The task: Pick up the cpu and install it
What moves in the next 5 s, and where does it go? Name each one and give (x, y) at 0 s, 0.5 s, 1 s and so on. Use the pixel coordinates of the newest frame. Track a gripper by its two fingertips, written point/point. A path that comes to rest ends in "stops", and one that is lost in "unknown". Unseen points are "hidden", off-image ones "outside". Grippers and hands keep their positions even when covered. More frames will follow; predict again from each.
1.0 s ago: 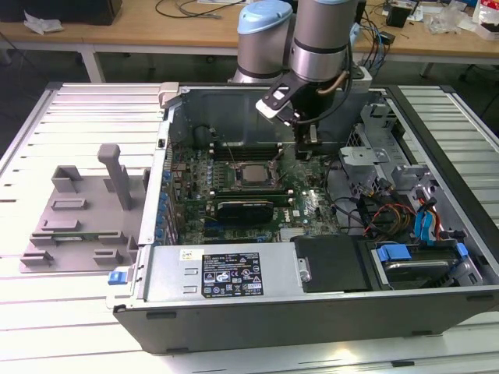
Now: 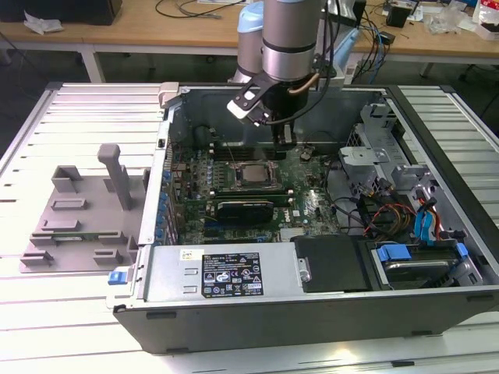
gripper: (281, 159)/(281, 158) (276, 159)/(276, 158) (275, 159)/(275, 159) (274, 159)/(274, 159) (270, 159)/(270, 159) (265, 160)/(265, 160) (265, 160)/(265, 160) (263, 161)/(263, 160) (262, 161)/(262, 161) stops

